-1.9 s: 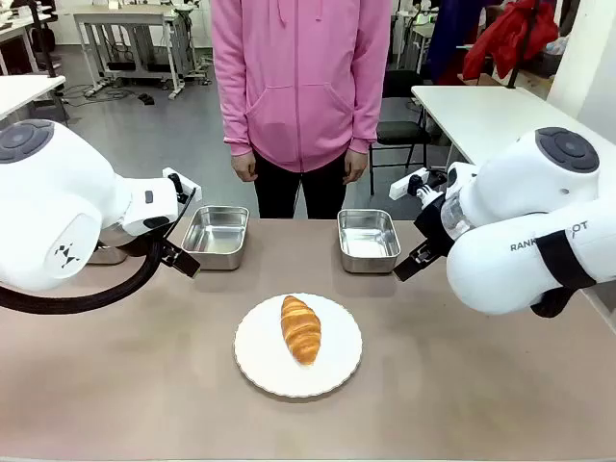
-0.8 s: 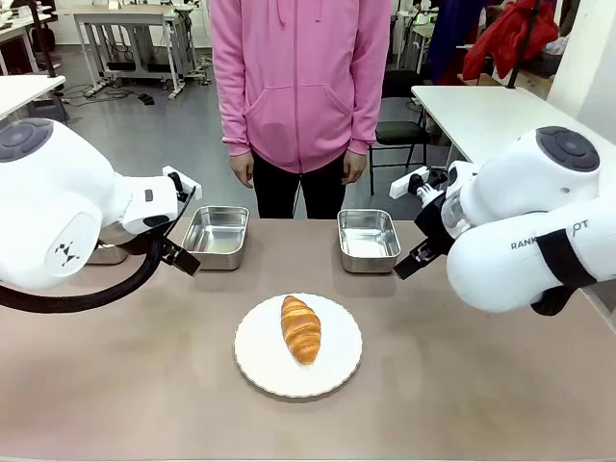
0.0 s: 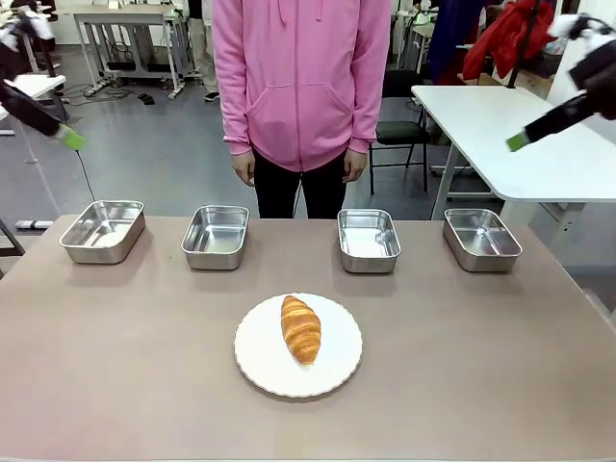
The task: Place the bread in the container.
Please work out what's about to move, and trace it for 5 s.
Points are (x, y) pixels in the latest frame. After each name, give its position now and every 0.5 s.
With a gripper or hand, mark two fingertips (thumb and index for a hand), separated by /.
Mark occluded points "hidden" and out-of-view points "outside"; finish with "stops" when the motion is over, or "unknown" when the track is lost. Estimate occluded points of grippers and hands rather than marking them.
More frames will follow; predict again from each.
robot's left gripper: (83, 147)/(64, 131) (30, 152)/(23, 134) (29, 151)/(20, 132) (23, 136)/(19, 121) (5, 123)/(3, 112) outside stops
robot's right gripper: (535, 136)/(504, 148) (572, 162)/(543, 168) (572, 157)/(543, 164) (595, 140)/(566, 145) (599, 135)/(571, 138) stops

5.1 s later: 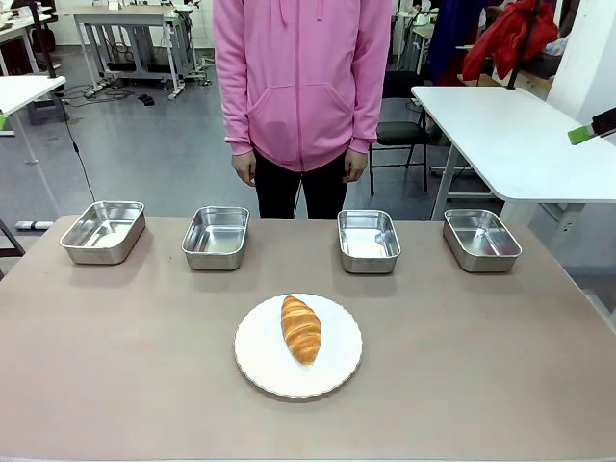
hand on the left: (252, 179)/(254, 186) (252, 179)/(253, 187) (248, 182)/(247, 190) (244, 185)/(240, 195) (239, 188)/(233, 199) (230, 189)/(223, 201) (232, 187)/(225, 204) stops
hand on the right: (346, 174)/(344, 182) (346, 174)/(344, 182) (347, 173)/(344, 181) (348, 172)/(345, 181) (348, 172)/(345, 180) (357, 170)/(354, 177) (377, 172)/(373, 179) (393, 175)/(388, 182) (393, 181)/(387, 188) (376, 178)/(371, 186) (345, 175)/(342, 183)
robot's left gripper: outside outside outside outside outside outside outside outside outside (56, 108)/(43, 100) (198, 135)/(163, 128)

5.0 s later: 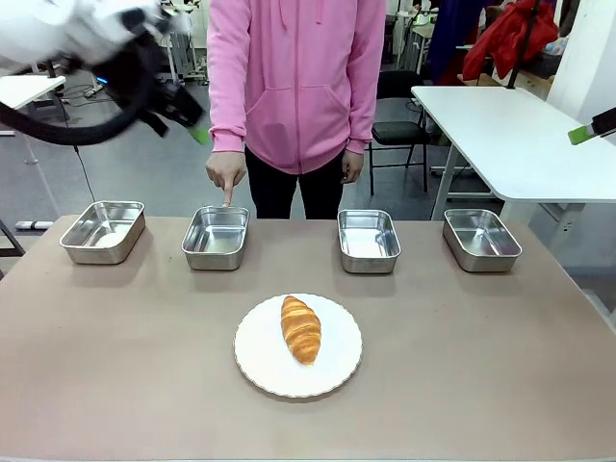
robot's left gripper: (198, 135)/(163, 128) (274, 203)/(229, 199) (296, 221)/(247, 224) (296, 221)/(248, 223) (323, 265)/(273, 265) (331, 295)/(282, 297) (333, 316)/(284, 318) (330, 329)/(281, 331) (323, 328)/(275, 331) (314, 331)/(287, 333) (315, 330)/(292, 332)

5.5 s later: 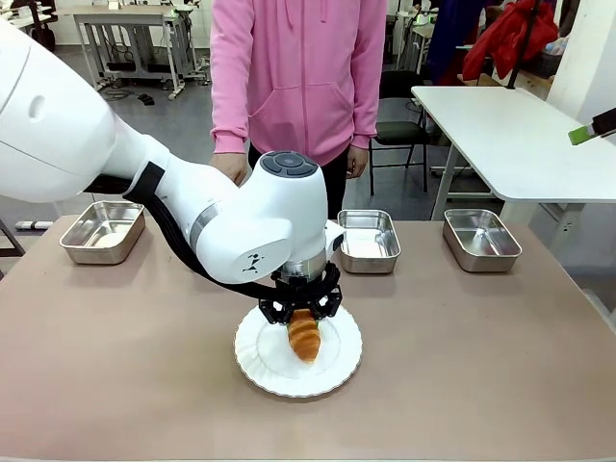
croissant: (303, 329) (258, 277) (212, 225) (202, 217) (206, 218) (212, 224) (218, 234) (221, 240) stops
hand on the left: (236, 185)/(227, 205) (236, 185)/(227, 205) (236, 185)/(227, 205) (236, 185)/(227, 205) (236, 185)/(227, 205) (236, 184)/(227, 205) (237, 183)/(228, 204) (236, 183)/(228, 203) (235, 181)/(228, 199) (237, 173)/(233, 184) (250, 171)/(249, 176)
robot's left gripper: (315, 329)/(292, 331) (278, 260)/(256, 261) (229, 217)/(209, 217) (217, 217)/(199, 217) (221, 219)/(204, 219) (228, 217)/(203, 216) (234, 216)/(204, 216) (236, 217)/(201, 216) (238, 215)/(203, 214) (246, 200)/(205, 196) (236, 249)/(188, 240)

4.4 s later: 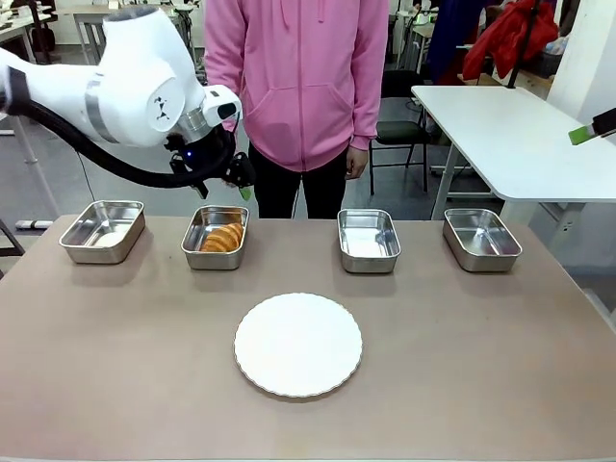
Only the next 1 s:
hand on the left: (234, 173)/(229, 186) (250, 170)/(249, 175) (250, 173)/(248, 179)
robot's left gripper: (246, 199)/(207, 196) (240, 237)/(193, 229) (227, 283)/(177, 274)

